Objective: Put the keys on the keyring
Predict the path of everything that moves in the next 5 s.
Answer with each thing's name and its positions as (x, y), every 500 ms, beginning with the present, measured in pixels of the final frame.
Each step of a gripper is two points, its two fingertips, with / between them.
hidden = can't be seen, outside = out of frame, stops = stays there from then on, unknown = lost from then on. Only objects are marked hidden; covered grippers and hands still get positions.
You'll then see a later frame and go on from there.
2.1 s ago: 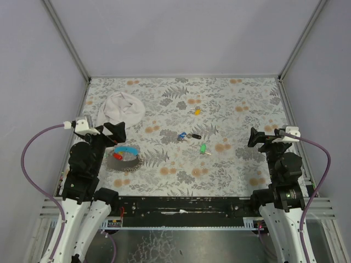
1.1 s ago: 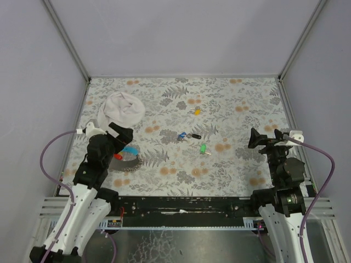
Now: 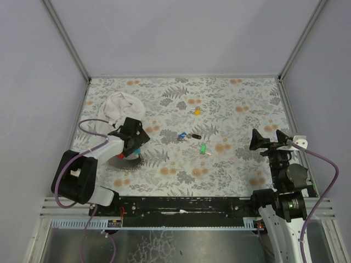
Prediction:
large metal keyring with blue handle and tags: (126, 157) (142, 152) (157, 148) (161, 147) (161, 147) (164, 148) (170, 151) (179, 154) (182, 156) (183, 157) (185, 158)
robot's left gripper: (133, 151)/(147, 140) (165, 144)/(180, 136) (159, 136)/(173, 128) (141, 148)/(153, 138) (136, 151)/(148, 140) (136, 153)/(148, 143) (137, 156)/(149, 145) (140, 154)/(152, 145) (140, 154)/(152, 145) (140, 154)/(152, 145) (144, 154)/(155, 145)
robot's right gripper: (254, 129)/(276, 129) (254, 129)/(276, 129) (238, 129)/(257, 125) (205, 142)/(219, 136) (176, 154)/(186, 144) (168, 146)/(176, 139) (170, 143)/(175, 138) (189, 152)/(193, 146) (175, 162)/(184, 150) (171, 169)/(181, 156) (178, 167)/(184, 160)

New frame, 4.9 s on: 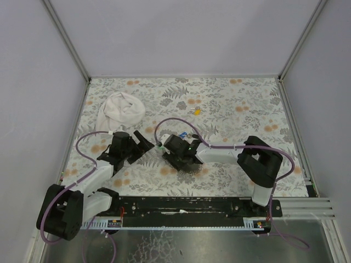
large metal keyring with blue handle and tags: (184, 158) (188, 159) (188, 159) (187, 158) (184, 155) (178, 141) (174, 144) (174, 146) (174, 148) (176, 146) (179, 144)
robot's left gripper: (142, 154)/(153, 145) (155, 156)/(164, 149) (163, 153)/(169, 147) (167, 152)/(170, 149) (171, 151)/(171, 151) (170, 141)/(171, 141) (164, 144)/(164, 144) (164, 145)/(164, 144) (164, 146)/(164, 145) (155, 141)/(166, 136) (150, 135)/(164, 140)
robot's right gripper: (176, 166)/(181, 159) (179, 166)/(184, 158) (177, 165)/(183, 158) (174, 162)/(180, 155) (174, 161)/(180, 154) (175, 160)/(187, 146) (177, 164)/(186, 148) (171, 158)/(177, 146) (174, 151)/(175, 150) (179, 150)/(180, 149) (186, 147)/(187, 146)

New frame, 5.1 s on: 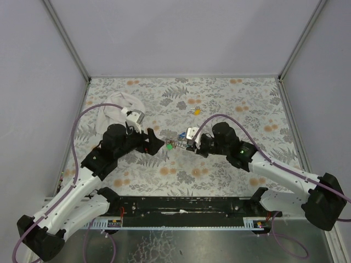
large metal keyring with blue handle and tags: (179, 144) (178, 149) (176, 151) (174, 152) (173, 153) (175, 149) (172, 147) (169, 148) (168, 148) (167, 149) (167, 151)
robot's left gripper: (151, 136)/(164, 142) (159, 140)/(168, 153) (165, 146)/(168, 158) (166, 150)/(168, 159) (168, 152)/(168, 157) (166, 147)/(168, 151) (164, 144)/(167, 146) (164, 144)/(167, 146) (165, 145)/(168, 147) (166, 146)/(169, 149) (167, 148)/(169, 150)
robot's right gripper: (187, 147)/(187, 146) (188, 150)/(188, 149) (186, 153)/(186, 152) (185, 154)/(185, 153) (183, 154)/(183, 153) (183, 154)/(185, 140) (182, 148)/(186, 133) (173, 151)/(178, 138) (170, 147)/(175, 136) (174, 140)/(178, 135) (179, 141)/(184, 133)

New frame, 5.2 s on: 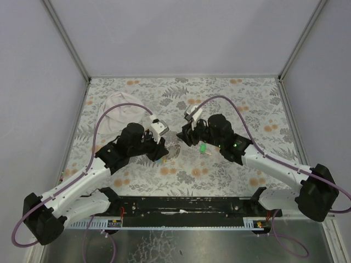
large metal keyring with blue handle and tags: (167, 152) (167, 158) (168, 160) (169, 160) (169, 160) (169, 160) (169, 159) (169, 159) (169, 161) (168, 163) (168, 164)
robot's left gripper: (167, 149)/(169, 152) (167, 151)/(169, 155) (171, 154)/(172, 159) (172, 155)/(173, 159) (173, 155)/(173, 159) (173, 155)/(174, 160) (173, 156)/(174, 160) (172, 155)/(173, 159) (170, 154)/(172, 161) (167, 149)/(169, 157) (171, 150)/(172, 156)
robot's right gripper: (177, 135)/(182, 128) (177, 144)/(182, 139) (180, 155)/(183, 148) (179, 156)/(180, 150) (173, 153)/(174, 149) (173, 156)/(174, 152) (173, 154)/(174, 152) (177, 153)/(177, 153) stops

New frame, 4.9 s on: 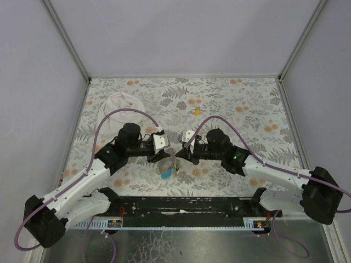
robot's left gripper: (170, 148)/(171, 155) (174, 154)/(174, 158) (173, 155)/(173, 155) (172, 150)/(172, 150) (171, 153)/(171, 153) (170, 154)/(170, 154) (169, 153)/(169, 153) (168, 154)/(168, 155) (170, 156)/(170, 157) (170, 156)/(170, 156) (169, 151)/(171, 156)
robot's right gripper: (176, 155)/(176, 155) (175, 156)/(175, 156) (175, 155)/(175, 153) (176, 155)/(178, 145) (174, 153)/(177, 144) (171, 152)/(172, 147) (169, 152)/(170, 148) (169, 154)/(169, 152) (170, 156)/(170, 153) (171, 156)/(171, 154) (174, 151)/(174, 151)

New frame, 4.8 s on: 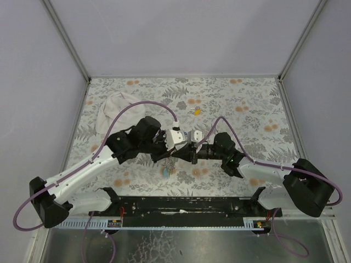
large metal keyring with blue handle and tags: (169, 165) (175, 158) (174, 159) (174, 158) (174, 164) (176, 162) (178, 164) (182, 164) (185, 163) (186, 164) (178, 165)
robot's left gripper: (170, 154)/(171, 156) (168, 150)/(172, 154) (164, 146)/(167, 151) (169, 151)/(171, 157) (173, 148)/(174, 153) (175, 152)/(175, 152) (180, 152)/(180, 152) (188, 153)/(188, 153) (184, 151)/(184, 152) (183, 153)/(183, 153) (181, 154)/(181, 155)
robot's right gripper: (172, 154)/(172, 154) (175, 149)/(175, 149) (174, 149)/(174, 149) (176, 151)/(176, 151) (176, 153)/(176, 153) (176, 154)/(176, 154) (180, 154)/(180, 150) (187, 154)/(188, 149) (187, 156)/(187, 150) (184, 154)/(184, 149) (182, 156)/(182, 153)

